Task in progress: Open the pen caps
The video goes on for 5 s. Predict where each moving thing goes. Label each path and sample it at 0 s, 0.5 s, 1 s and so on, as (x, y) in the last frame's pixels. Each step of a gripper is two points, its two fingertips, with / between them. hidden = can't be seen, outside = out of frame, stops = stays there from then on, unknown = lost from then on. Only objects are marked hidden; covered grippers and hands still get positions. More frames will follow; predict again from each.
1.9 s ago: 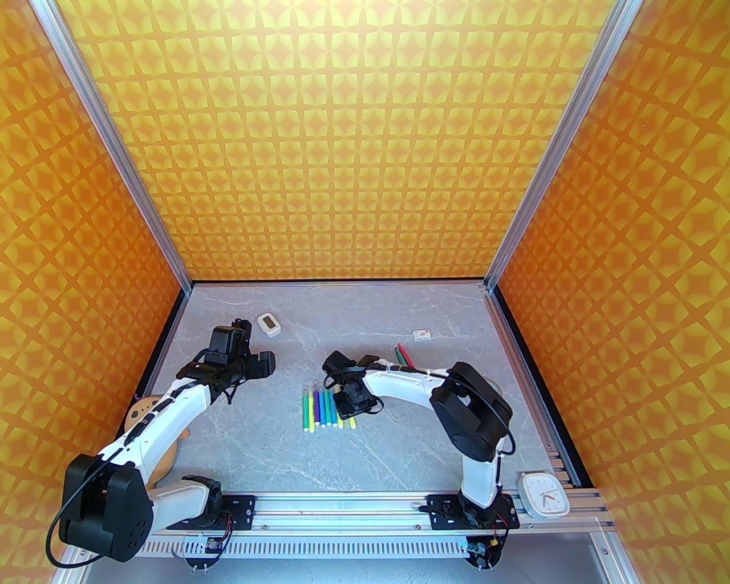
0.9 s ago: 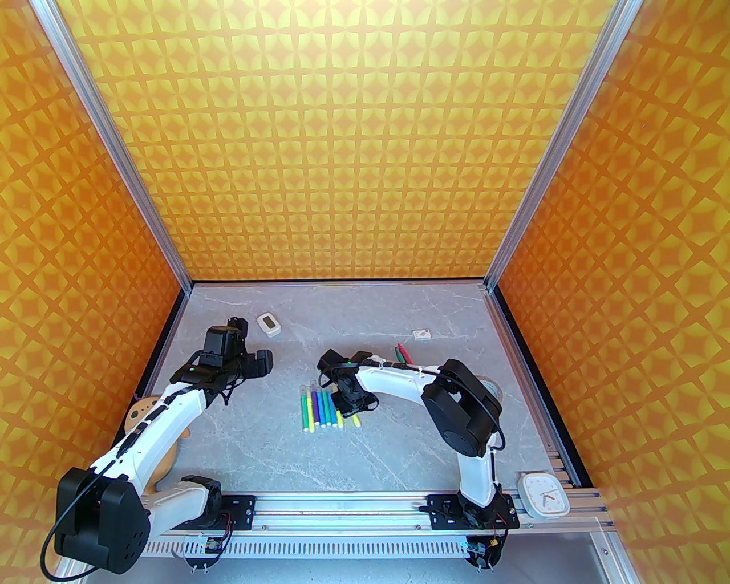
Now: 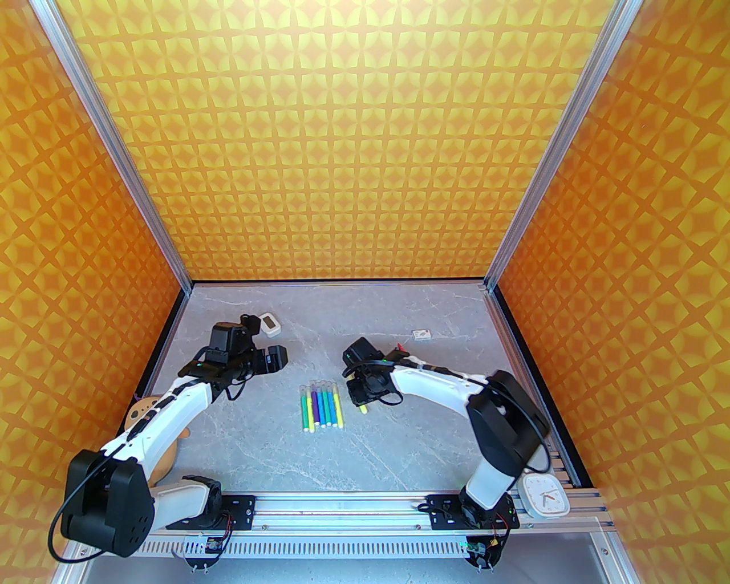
yellow pen: (355, 391) (339, 387) (335, 384) (332, 381) (332, 379) (331, 376) (331, 375) (330, 373) (338, 378) (351, 391) (362, 372)
clear pen cap: hidden (330, 367) (326, 364) (323, 360) (323, 358) (323, 357) (323, 356) (322, 354) (330, 358) (323, 341) (308, 343)
left gripper: (287, 355)/(283, 359) (313, 355)/(308, 359) (319, 355)/(314, 360) (325, 355)/(321, 360) (325, 356)/(323, 359) (325, 356)/(324, 358) (325, 356)/(324, 358) (324, 352)/(323, 355) (332, 357)/(331, 359) (325, 340)/(324, 342) (309, 342)/(308, 345)
right gripper: (355, 399)/(359, 398) (341, 395)/(344, 395) (338, 392)/(341, 392) (334, 390)/(338, 390) (333, 388)/(336, 388) (332, 386)/(335, 386) (331, 384)/(334, 384) (330, 383)/(333, 383) (336, 387)/(340, 387) (349, 400)/(353, 400) (361, 382)/(364, 382)

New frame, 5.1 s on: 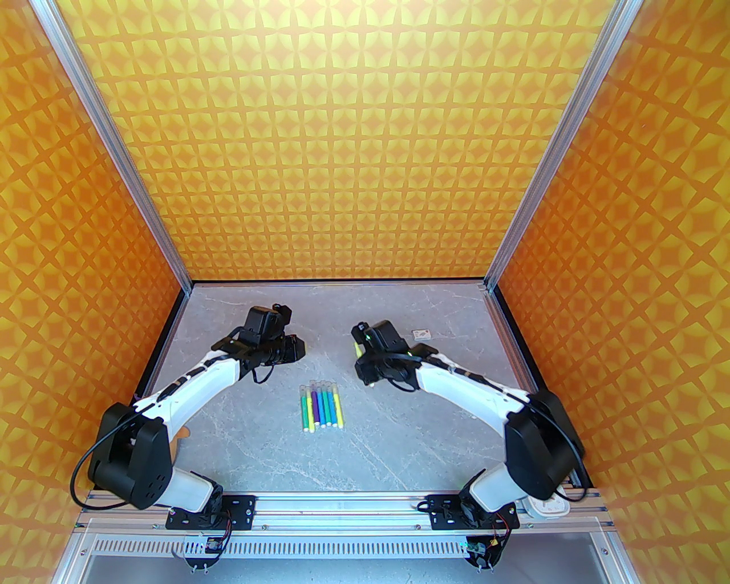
yellow pen: (364, 364) (380, 363) (389, 365) (392, 367) stops
left gripper: (305, 346)/(303, 348) (286, 359)/(285, 362) (279, 360)/(278, 363) (274, 363)/(272, 365) (273, 363)/(270, 365) (271, 364)/(268, 365) (271, 360)/(267, 362) (271, 356)/(266, 358) (279, 364)/(274, 367) stops
right gripper: (363, 374)/(366, 374) (380, 370)/(384, 368) (388, 371)/(392, 370) (391, 372)/(396, 371) (392, 372)/(397, 371) (394, 373)/(398, 372) (391, 373)/(398, 371) (389, 373)/(398, 371) (365, 380)/(374, 378) (345, 400)/(353, 399) (335, 407)/(343, 406)

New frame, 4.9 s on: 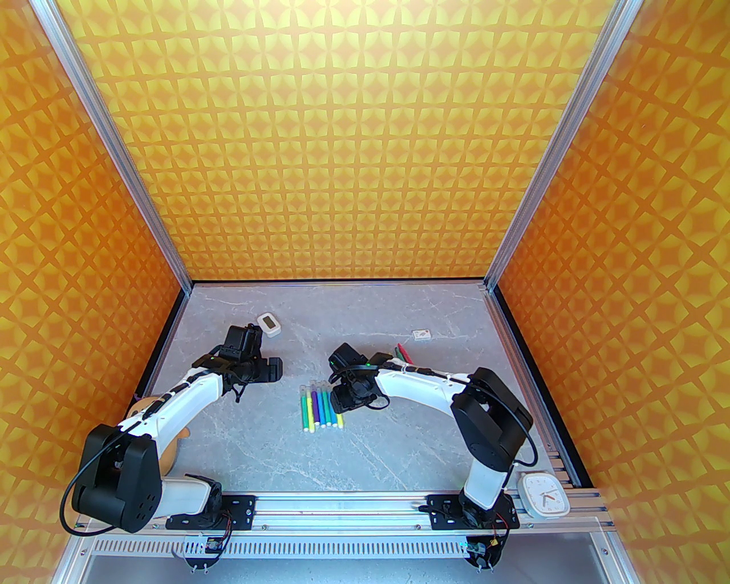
yellow pen: (338, 406) (338, 406) (341, 406) (344, 404) (345, 403) (346, 401) (353, 392) (346, 382) (341, 378) stops
clear pen cap: (334, 388) (334, 388) (336, 388) (336, 387) hidden hidden (346, 371) (336, 363) (332, 359) stops
left gripper: (282, 367)/(277, 371) (281, 368)/(276, 372) (280, 368)/(276, 372) (280, 367)/(275, 371) (279, 367)/(274, 370) (281, 365)/(276, 369) (294, 359)/(289, 363) (313, 354)/(308, 360) (323, 354)/(318, 360) (330, 355)/(325, 360) (331, 354)/(328, 358)
right gripper: (335, 406)/(343, 405) (334, 411)/(343, 408) (337, 411)/(346, 409) (341, 410)/(350, 407) (344, 408)/(349, 405) (346, 406)/(351, 403) (354, 399)/(359, 396) (347, 391)/(350, 389) (342, 387)/(345, 386) stops

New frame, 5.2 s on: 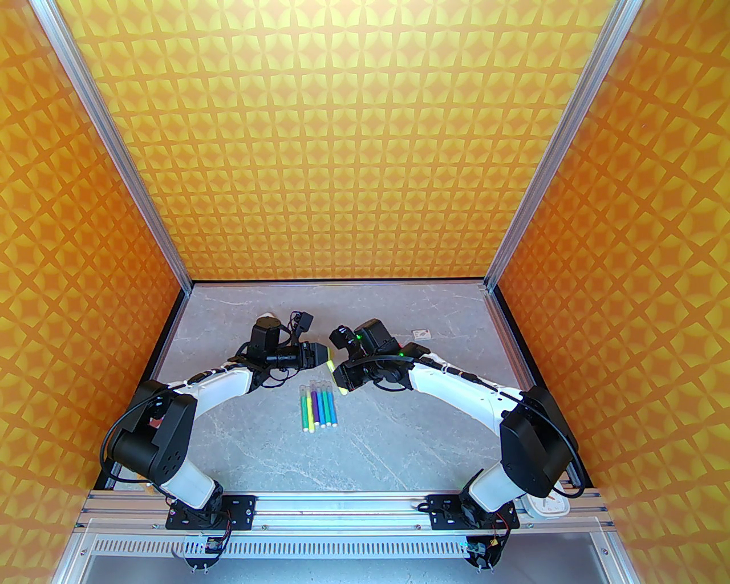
yellow pen: (336, 373) (336, 373) (335, 372) (336, 371) (342, 375) (353, 382) (366, 380) (378, 374) (384, 373) stops
clear pen cap: (330, 354) (330, 354) (330, 352) (330, 350) (327, 349) (317, 345) hidden hidden hidden hidden hidden
left gripper: (332, 354)/(330, 357) (332, 354)/(331, 356) (332, 352)/(331, 355) (332, 350)/(331, 352) (329, 349)/(328, 351) (319, 345)/(318, 347) (298, 357)/(297, 359) (282, 369)/(281, 371) (278, 369)/(277, 372) stops
right gripper: (338, 382)/(341, 382) (338, 383)/(341, 383) (335, 383)/(339, 383) (337, 385)/(340, 385) (343, 389)/(347, 389) (355, 396)/(358, 396) (367, 391)/(371, 391) (379, 384)/(383, 383) (385, 382)/(389, 381) stops

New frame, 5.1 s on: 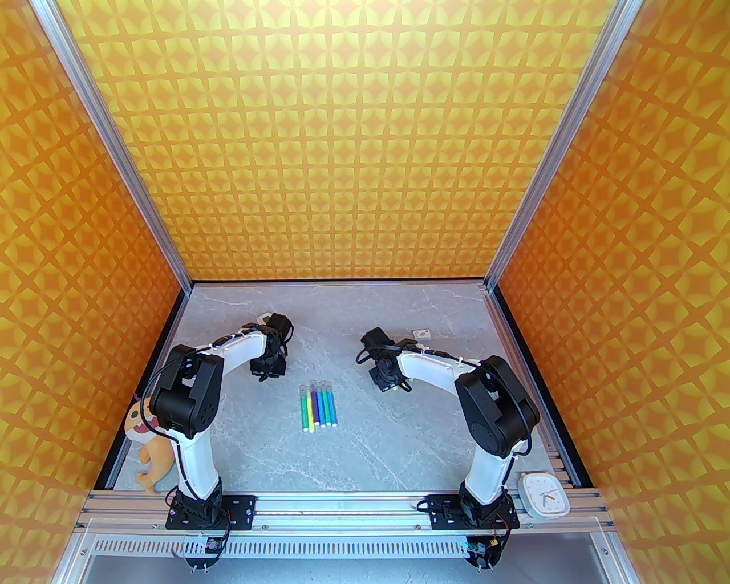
right gripper: (389, 383)/(394, 382) (388, 384)/(394, 382) (387, 384)/(395, 381) (387, 384)/(396, 381) (378, 385)/(387, 382) (364, 388)/(373, 386) (338, 402)/(346, 401) (329, 411)/(338, 408) (330, 410)/(339, 407) (333, 407)/(342, 403) (337, 405)/(343, 401)

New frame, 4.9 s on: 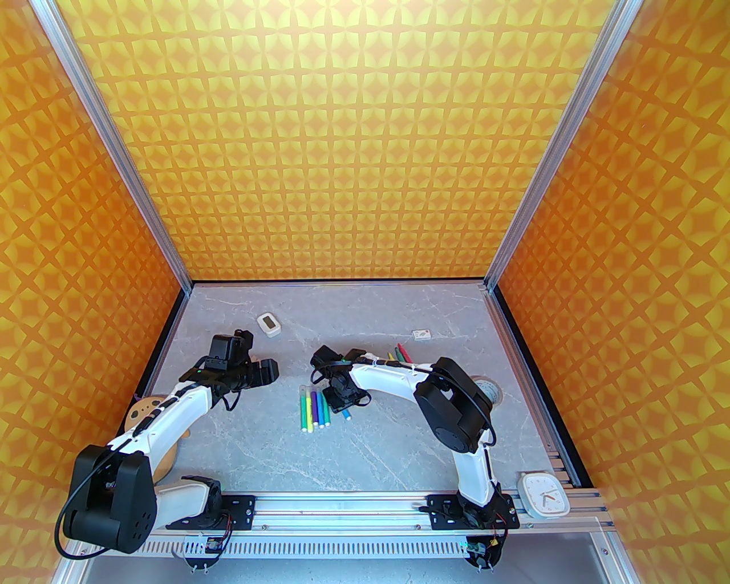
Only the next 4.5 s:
blue pen: (338, 399) (339, 398) (339, 395) (337, 385) (332, 383) (329, 379) stops
left gripper: (278, 368)/(274, 372) (279, 368)/(274, 372) (284, 365)/(279, 370) (295, 362)/(290, 367) (311, 360)/(306, 365) (319, 357)/(314, 363) (322, 356)/(318, 361) (322, 355)/(320, 358) stops
right gripper: (336, 405)/(343, 401) (339, 404)/(344, 401) (340, 401)/(344, 399) (338, 394)/(342, 392) (334, 392)/(338, 391) (330, 389)/(333, 388) stops

